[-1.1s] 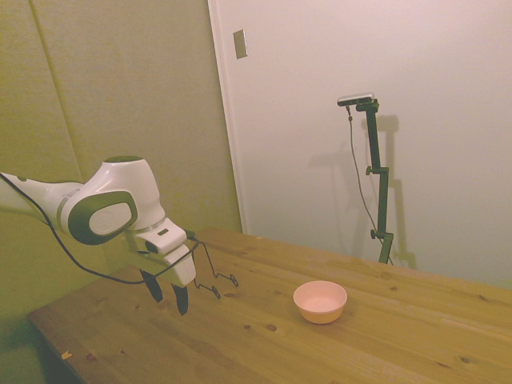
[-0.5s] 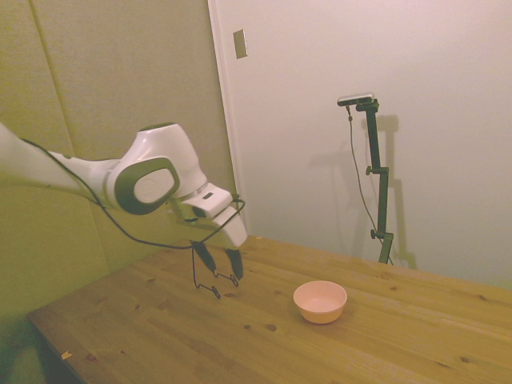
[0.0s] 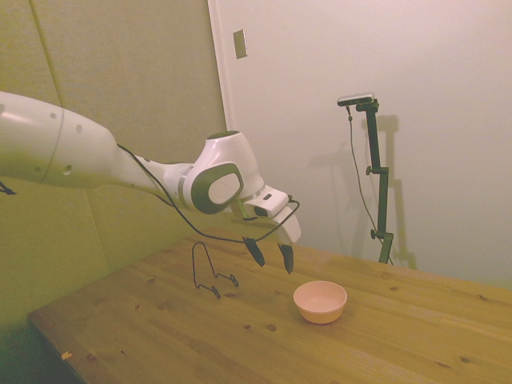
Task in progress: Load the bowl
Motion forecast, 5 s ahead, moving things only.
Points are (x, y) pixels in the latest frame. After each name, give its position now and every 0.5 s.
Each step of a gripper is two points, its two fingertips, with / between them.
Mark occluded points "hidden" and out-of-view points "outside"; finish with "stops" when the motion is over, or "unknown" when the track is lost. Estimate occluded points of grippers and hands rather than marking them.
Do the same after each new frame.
pink bowl: (320, 302) (320, 302) (320, 302) (320, 303) (321, 304) (314, 298) (270, 270) (229, 251) (214, 254) (211, 256) (213, 262)
gripper: (288, 268)/(264, 261) (303, 286)/(280, 278) (311, 297)/(288, 288) (309, 299)/(293, 292) (305, 298)/(297, 295) (301, 290)/(301, 290) (251, 249)/(251, 249) (209, 228)/(209, 228) (203, 233)/(203, 233) (203, 236)/(203, 236) (205, 242)/(205, 242)

